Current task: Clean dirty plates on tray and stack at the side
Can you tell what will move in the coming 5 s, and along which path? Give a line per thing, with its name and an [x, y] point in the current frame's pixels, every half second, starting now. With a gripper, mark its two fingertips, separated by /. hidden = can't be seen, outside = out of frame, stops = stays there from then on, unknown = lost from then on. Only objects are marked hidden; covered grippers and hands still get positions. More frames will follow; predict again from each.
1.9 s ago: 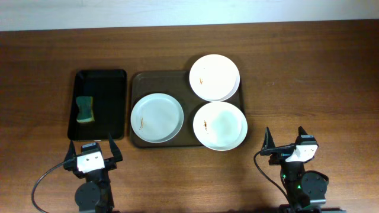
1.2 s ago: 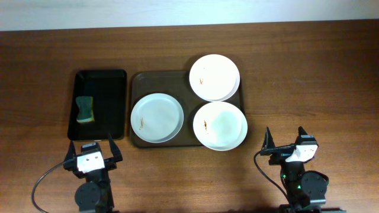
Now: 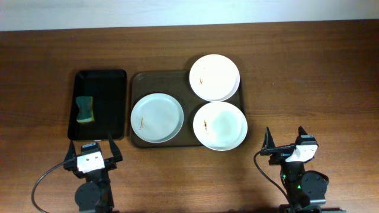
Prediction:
green and yellow sponge: [85, 109] [85, 109] [85, 109] [85, 109] [85, 109] [85, 109] [85, 109] [85, 109] [85, 109] [110, 109] [145, 110]
robot's left gripper: [74, 142]/[108, 134] [74, 142]/[108, 134] [76, 141]/[109, 134] [71, 103]/[110, 103] [117, 93]/[142, 90] [97, 94]/[122, 87] [77, 100]/[104, 92] [79, 103]/[101, 96] [81, 110]/[95, 108] [94, 109]/[94, 109] [149, 110]/[149, 110]
robot's right gripper: [268, 129]/[299, 128] [268, 129]/[299, 128] [267, 128]/[297, 125] [266, 101]/[300, 93] [223, 81]/[246, 78] [210, 84]/[235, 84] [180, 105]/[191, 105] [181, 113]/[181, 113] [181, 113]/[181, 113] [181, 113]/[181, 113] [186, 112]/[186, 112]

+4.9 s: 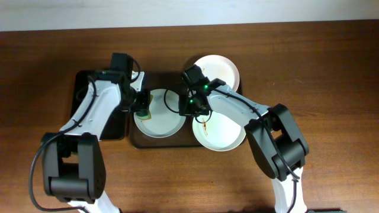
green and yellow sponge: [144, 108] [150, 118] [152, 104] [130, 93] [113, 82] stops
pale blue plate: [160, 113] [161, 112] [161, 113] [166, 116] [183, 112] [183, 93] [268, 95] [291, 109] [291, 112] stops
pale green plate: [219, 127] [219, 127] [219, 127] [221, 127] [223, 127] [223, 127] [223, 127] [223, 127] [223, 127] [203, 124] [178, 120]
robot's left gripper: [145, 107]/[145, 107] [153, 122]/[153, 122] [150, 130]/[150, 130] [127, 85]/[127, 85] [113, 77]/[113, 77] stops
robot's right gripper: [185, 112]/[185, 112] [186, 112]/[186, 112] [186, 114]/[186, 114] [186, 114]/[187, 114] [211, 104]/[211, 104] [200, 88]/[200, 88] [306, 93]/[306, 94] [294, 114]/[316, 131] [244, 128]/[256, 130] [219, 128]/[219, 128] [200, 113]/[206, 115]

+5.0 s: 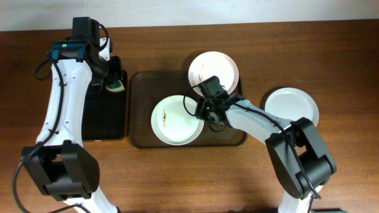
green and yellow sponge: [115, 82] [129, 92] [143, 103] [155, 105] [153, 91] [121, 77] [105, 76] stops
pale green plate: [178, 120] [174, 118] [170, 116] [169, 113] [172, 111] [182, 103] [202, 88] [250, 100] [291, 112] stops
pale pink plate: [213, 75] [213, 75] [213, 75] [213, 75] [213, 75] [213, 75] [213, 75] [213, 75] [213, 75] [210, 81] [193, 108]
robot's left gripper: [116, 78]/[116, 78] [157, 95]/[157, 95] [175, 114]/[175, 114] [166, 114]/[166, 114] [155, 86]/[155, 86] [106, 73]/[106, 73] stops
robot's right gripper: [200, 113]/[206, 115] [197, 116]/[197, 117] [197, 117]/[197, 117] [195, 118]/[195, 118] [197, 116]/[197, 116] [205, 105]/[205, 105] [209, 93]/[209, 93] [295, 99]/[295, 99] [296, 99]/[315, 113] [226, 87]/[236, 93] [212, 121]/[212, 121]

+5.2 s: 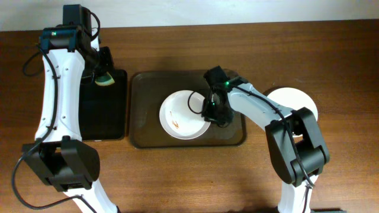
green and yellow sponge: [105, 76] [126, 84] [159, 97] [175, 95] [160, 84] [138, 77] [115, 70] [115, 69] [96, 83] [101, 98] [104, 106]
pale pink plate: [185, 115] [184, 108] [183, 105] [182, 103] [187, 97] [196, 89] [204, 82] [289, 98] [290, 111] stops
robot's left gripper: [104, 71]/[104, 71] [122, 85]/[122, 85] [178, 99]/[178, 99] [170, 102]/[170, 102] [172, 108]/[172, 108] [118, 66]/[118, 66] [116, 70]/[116, 70] [116, 70]/[116, 70] [99, 81]/[99, 81] [67, 66]/[99, 58] [64, 62]/[98, 55]
robot's right gripper: [207, 120]/[213, 121] [209, 109]/[209, 109] [208, 110]/[208, 111] [207, 110]/[207, 110] [208, 111]/[208, 111] [212, 105]/[212, 105] [225, 88]/[226, 88] [320, 112]/[320, 112] [296, 116]/[316, 129] [314, 91]/[343, 103] [323, 113]/[366, 125]

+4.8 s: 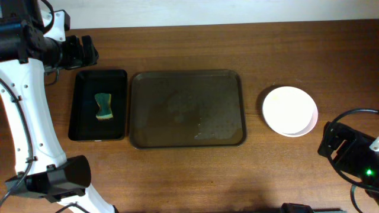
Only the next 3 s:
robot's left gripper: [64, 62]/[97, 55] [65, 62]/[98, 55] [65, 62]/[98, 55] [64, 63]/[98, 55] [91, 120]/[127, 127] [101, 131]/[134, 138] [101, 131]/[133, 138]
robot's right gripper: [326, 126]/[369, 142] [280, 121]/[315, 118] [263, 131]/[292, 126] stops

